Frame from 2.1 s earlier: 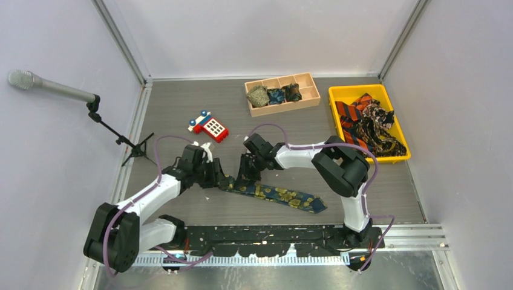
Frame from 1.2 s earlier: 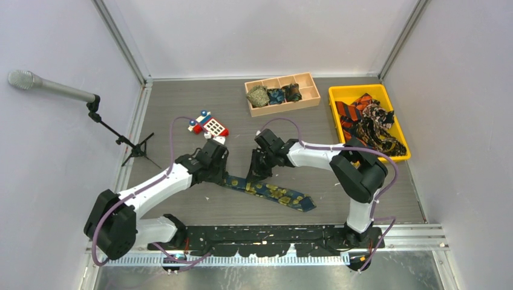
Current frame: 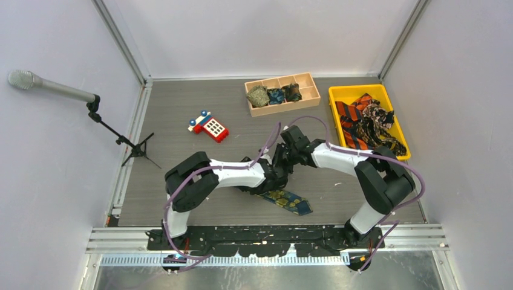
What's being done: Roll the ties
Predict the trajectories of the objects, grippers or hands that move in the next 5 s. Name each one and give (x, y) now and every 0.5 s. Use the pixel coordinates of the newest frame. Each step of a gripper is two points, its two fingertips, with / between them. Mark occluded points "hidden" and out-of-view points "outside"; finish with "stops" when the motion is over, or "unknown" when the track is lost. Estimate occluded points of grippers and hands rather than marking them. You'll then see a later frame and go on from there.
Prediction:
robot's left gripper: (226, 173)/(231, 178) (226, 177)/(232, 181) (227, 179)/(236, 186) (233, 180)/(244, 187) (235, 178)/(247, 183) (231, 175)/(243, 178) (218, 172)/(231, 173) (212, 176)/(224, 175) (214, 175)/(230, 174) (218, 174)/(234, 173) (220, 177)/(236, 175)
robot's right gripper: (267, 173)/(269, 173) (269, 172)/(271, 172) (269, 172)/(271, 172) (268, 170)/(270, 171) (266, 172)/(268, 173) (251, 175)/(256, 176) (237, 178)/(247, 181) (236, 180)/(245, 182) (240, 176)/(246, 178) stops

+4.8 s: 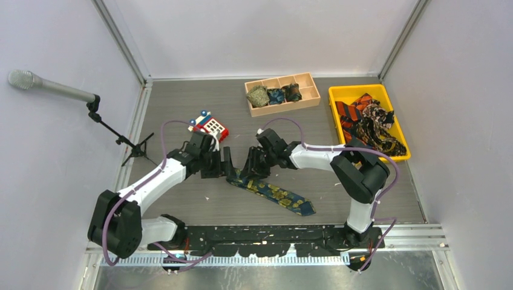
blue and gold floral tie: (273, 193) (273, 193) (273, 193) (273, 193) (273, 193) (273, 193) (269, 192) (265, 190) stops
robot's left gripper: (219, 175)/(235, 173) (222, 178)/(237, 175) (225, 178)/(239, 174) (230, 180)/(242, 175) (232, 180)/(241, 176) (233, 179)/(239, 177) (231, 179)/(237, 177) (226, 178)/(233, 177) (222, 175)/(230, 175) (220, 173)/(228, 173) (221, 171)/(230, 173)
robot's right gripper: (241, 176)/(248, 178) (242, 177)/(248, 179) (243, 177)/(248, 179) (244, 178)/(248, 180) (244, 178)/(247, 180) (244, 177)/(249, 180) (247, 175)/(254, 177) (241, 182)/(245, 183) (236, 180)/(239, 181) (246, 178)/(250, 179) (258, 172)/(267, 176)

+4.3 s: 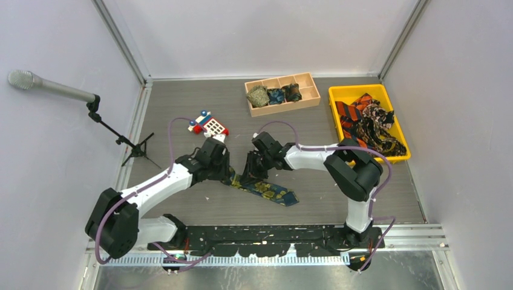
robot's left gripper: (220, 174)/(229, 175) (221, 171)/(229, 173) (224, 170)/(232, 173) (229, 169)/(236, 173) (232, 170)/(238, 174) (232, 171)/(241, 177) (235, 173)/(245, 180) (236, 174)/(248, 180) (236, 174)/(248, 181) (226, 169)/(241, 175) (215, 167)/(233, 171)
robot's right gripper: (241, 181)/(245, 182) (255, 173)/(262, 175) (263, 168)/(273, 173) (264, 168)/(274, 173) (266, 169)/(276, 174) (266, 169)/(276, 174) (265, 167)/(276, 172) (262, 165)/(273, 170) (254, 165)/(266, 170) (244, 168)/(256, 172) (241, 170)/(252, 173)

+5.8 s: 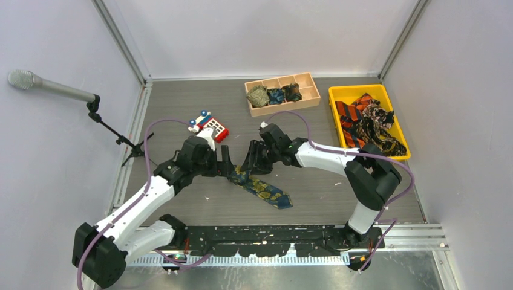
robot's left gripper: (213, 166)/(233, 167) (215, 170)/(234, 170) (216, 172)/(235, 172) (220, 174)/(238, 173) (223, 176)/(240, 175) (226, 178)/(241, 176) (232, 177)/(243, 174) (233, 177)/(242, 175) (232, 177)/(242, 175) (228, 180)/(242, 178) (229, 181)/(238, 180)
robot's right gripper: (241, 170)/(251, 173) (240, 173)/(249, 176) (240, 175)/(248, 178) (241, 177)/(248, 180) (241, 178)/(248, 181) (243, 180)/(249, 182) (244, 180)/(251, 183) (242, 178)/(249, 180) (242, 179)/(246, 180) (242, 183)/(246, 184) (242, 184)/(246, 185)

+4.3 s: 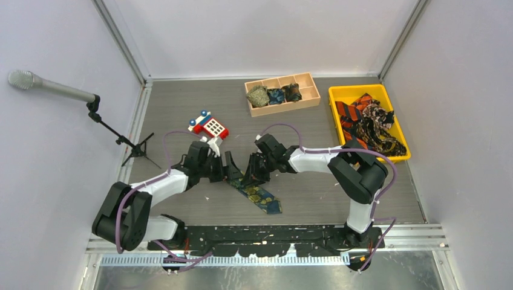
robot's left gripper: (229, 178)/(242, 175) (228, 182)/(240, 180) (228, 181)/(237, 180) (221, 179)/(231, 180) (223, 177)/(233, 180) (228, 176)/(237, 181) (230, 178)/(239, 184) (229, 180)/(241, 188) (231, 181)/(243, 191) (234, 181)/(247, 192) (236, 180)/(250, 192)
robot's right gripper: (243, 183)/(246, 184) (242, 184)/(246, 185) (243, 184)/(246, 185) (248, 174)/(252, 176) (254, 173)/(262, 176) (260, 171)/(268, 175) (261, 171)/(269, 175) (261, 171)/(269, 174) (249, 156)/(258, 160) (248, 165)/(254, 167) (251, 172)/(256, 174)

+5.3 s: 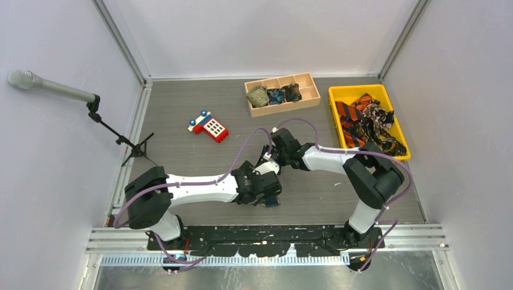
robot's left gripper: (237, 179)/(252, 192) (238, 179)/(254, 192) (242, 180)/(256, 191) (246, 182)/(258, 193) (250, 186)/(261, 196) (251, 187)/(262, 197) (248, 180)/(263, 189) (231, 182)/(251, 186) (229, 189)/(249, 189) (234, 190)/(253, 189) (238, 193)/(255, 191)

